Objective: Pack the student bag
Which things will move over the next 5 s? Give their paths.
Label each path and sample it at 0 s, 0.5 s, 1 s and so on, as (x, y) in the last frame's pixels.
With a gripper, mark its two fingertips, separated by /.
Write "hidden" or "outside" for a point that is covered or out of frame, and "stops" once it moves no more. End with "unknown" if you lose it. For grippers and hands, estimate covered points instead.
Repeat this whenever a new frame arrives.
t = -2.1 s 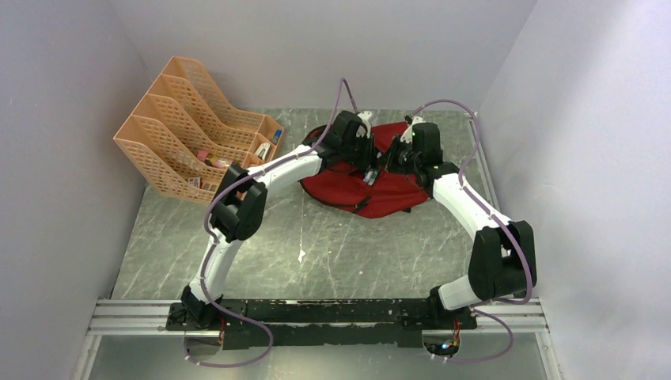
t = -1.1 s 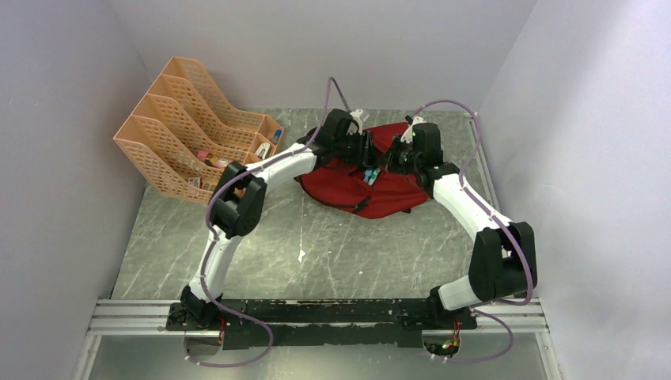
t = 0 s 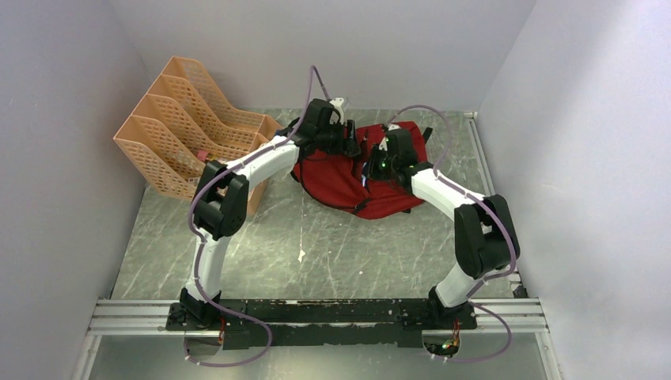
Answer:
robot's left gripper: (345, 150)/(360, 152) (338, 144)/(351, 144) (336, 143)/(349, 143) (337, 144)/(349, 144) (338, 145)/(349, 144) (339, 145)/(350, 144) (341, 145)/(351, 143) (346, 138)/(356, 134) (348, 142)/(357, 138) (348, 144)/(357, 141) (345, 140)/(356, 133)
robot's right gripper: (362, 172)/(366, 172) (356, 161)/(365, 162) (367, 124)/(377, 128) (365, 122)/(375, 126) (357, 128)/(363, 131) (359, 130)/(360, 130) (367, 126)/(367, 126) (369, 129)/(369, 129) (369, 122)/(370, 122) (370, 117)/(370, 117) (371, 131)/(371, 131)

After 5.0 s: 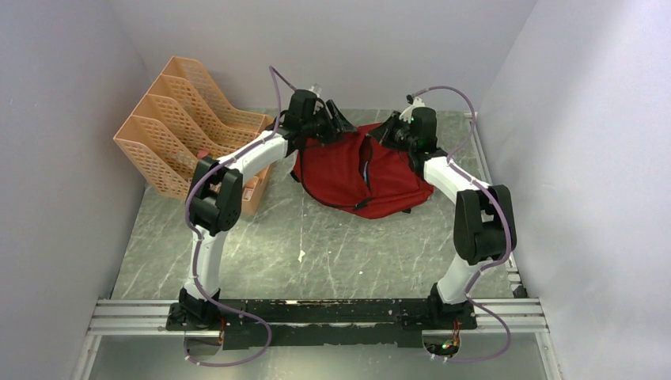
robot's left gripper: (345, 138)/(356, 130) (353, 131)/(364, 121) (360, 135)/(371, 127) (364, 134)/(365, 134) (364, 134)/(364, 134) (364, 134)/(364, 134) (357, 128)/(357, 128) (351, 126)/(351, 126) (351, 129)/(351, 128) (322, 105)/(338, 99) (283, 136)/(305, 136)
robot's right gripper: (371, 132)/(371, 132) (370, 132)/(370, 132) (370, 132)/(370, 132) (369, 135)/(369, 135) (367, 142)/(367, 142) (367, 148)/(367, 148) (362, 167)/(362, 167) (368, 188)/(368, 188) (374, 194)/(374, 194) (381, 180)/(392, 183) (397, 165)/(415, 171)

